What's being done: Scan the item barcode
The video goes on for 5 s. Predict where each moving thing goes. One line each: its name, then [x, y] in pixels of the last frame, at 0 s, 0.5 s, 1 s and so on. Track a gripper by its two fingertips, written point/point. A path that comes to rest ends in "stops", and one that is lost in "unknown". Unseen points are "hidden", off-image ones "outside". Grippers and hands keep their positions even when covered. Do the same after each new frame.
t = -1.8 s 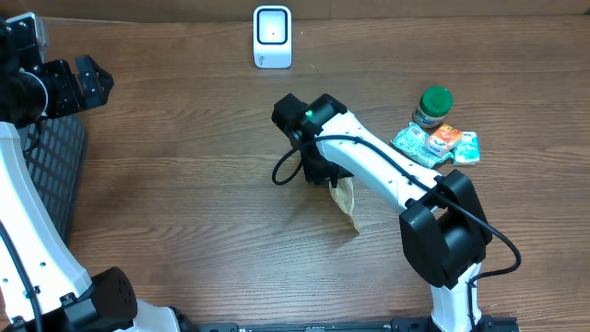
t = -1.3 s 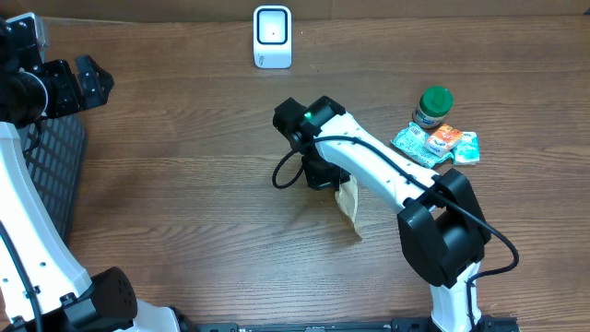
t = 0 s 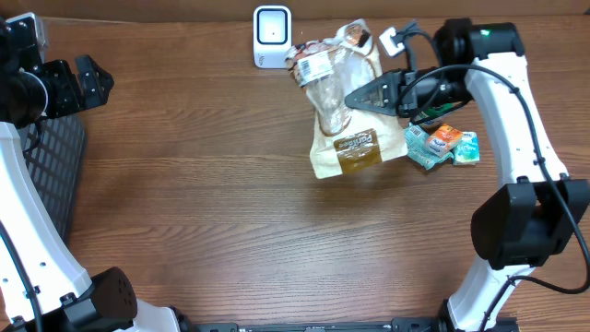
beige and brown snack pouch: [347, 100] [336, 75] [325, 51] [309, 36] [293, 37] [290, 39] [289, 37] [340, 52] [446, 85] [495, 111] [496, 129]
robot's right gripper: [349, 106]/[349, 106] [353, 103]/[353, 103] [321, 69]/[321, 69] [302, 7]/[302, 7] [300, 38]/[300, 38] [298, 39]/[298, 39] [299, 37]/[299, 37] [319, 35]/[319, 35] [473, 88]/[473, 88] [513, 112]/[513, 112] [505, 119]/[505, 119]

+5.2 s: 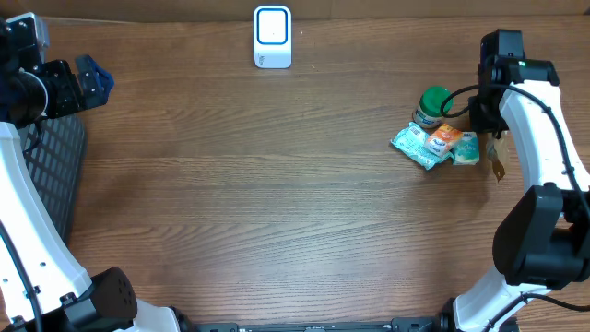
robot's right gripper: [502, 125]/[502, 125] [464, 127]/[502, 122] [433, 85]/[483, 81] [386, 114]/[432, 100] [380, 114]/[426, 98] [364, 124]/[400, 101] [374, 115]/[416, 90] [393, 142]/[448, 101] [379, 208]/[425, 177] [375, 217]/[416, 186] [375, 217]/[416, 186]

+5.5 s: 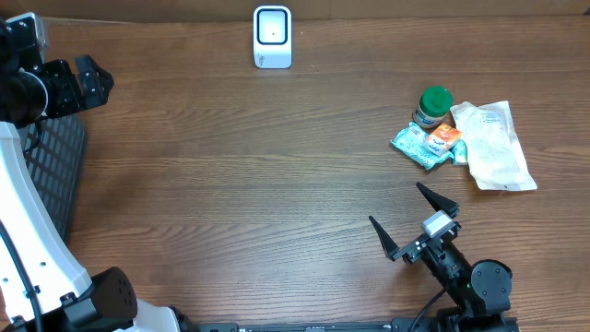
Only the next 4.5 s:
robot's left gripper: [50, 99]/[105, 82] [57, 107]/[115, 92] [84, 116]/[147, 115] [132, 171]/[188, 173] [139, 195]/[191, 194] stops

